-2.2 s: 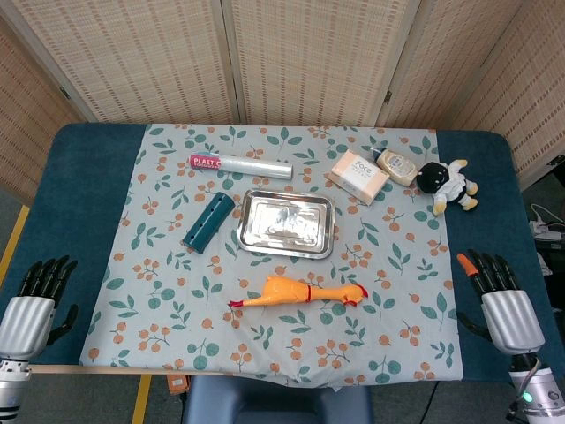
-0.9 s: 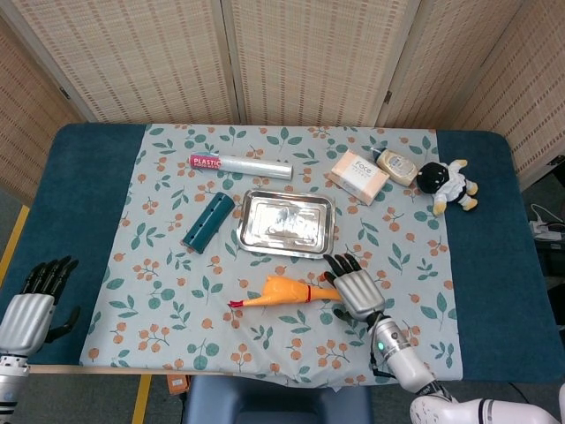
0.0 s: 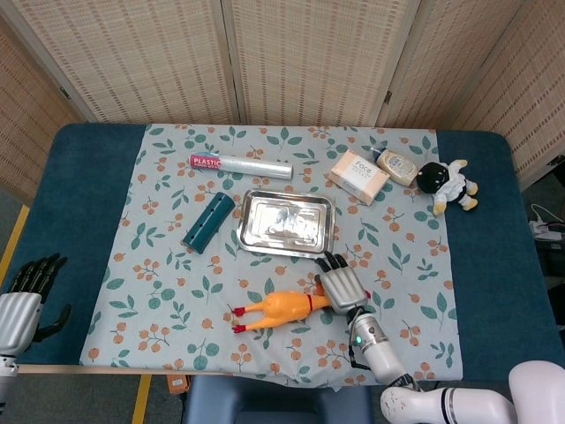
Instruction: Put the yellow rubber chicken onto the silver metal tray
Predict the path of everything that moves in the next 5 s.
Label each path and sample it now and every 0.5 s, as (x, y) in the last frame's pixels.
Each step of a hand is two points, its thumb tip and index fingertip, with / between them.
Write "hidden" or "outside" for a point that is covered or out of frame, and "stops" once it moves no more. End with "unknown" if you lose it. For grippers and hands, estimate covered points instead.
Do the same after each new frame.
yellow rubber chicken: (298, 306) (290, 299) (279, 289) (275, 277) (256, 274) (242, 281) (235, 280) (234, 282) (235, 283) (239, 276) (241, 276)
left robot hand: (69, 305)/(66, 258) (87, 311)/(87, 263) (111, 318)/(113, 270) (171, 316)/(182, 266) (218, 310)/(231, 261) (230, 301)/(243, 253) (235, 297)/(246, 250) (236, 295)/(242, 272) (239, 296)/(245, 272) (233, 291)/(241, 243) (227, 291)/(238, 252)
right robot hand: (325, 307)/(316, 279) (317, 303)/(311, 279) (309, 297)/(306, 279) (302, 287)/(304, 272) (285, 283)/(288, 269) (267, 290)/(269, 275) (258, 290)/(259, 275) (259, 289)/(259, 274) (262, 288)/(263, 273) stops

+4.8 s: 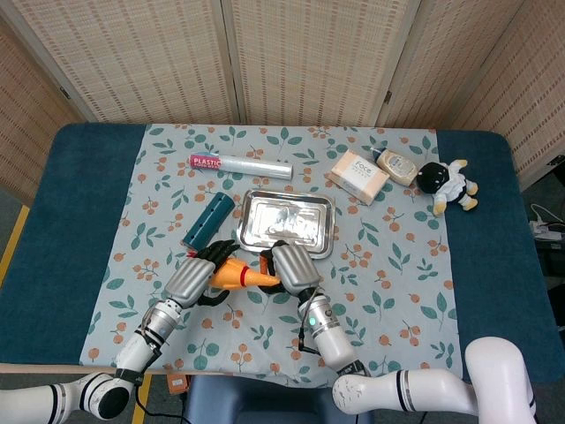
yellow rubber chicken: (240, 276) (242, 276) (244, 281) (245, 266) (247, 267) (252, 267) (284, 243) (294, 225) (298, 217) (304, 216) (308, 215)
left robot hand: (228, 291)/(238, 246) (226, 291)/(237, 262) (231, 296)/(241, 267) (225, 278)/(228, 228) (220, 282)/(224, 228) (215, 290)/(225, 238) (188, 269)/(193, 215) (184, 271)/(190, 219) (184, 273)/(190, 221) (186, 274)/(193, 223) (179, 278)/(186, 227)
right robot hand: (260, 286)/(263, 272) (263, 285)/(267, 271) (266, 288)/(269, 273) (266, 281)/(273, 268) (272, 277)/(277, 263) (280, 275)/(284, 261) (309, 255)/(314, 241) (317, 239)/(323, 225) (318, 235)/(321, 216) (320, 232)/(322, 196) (326, 234)/(327, 184)

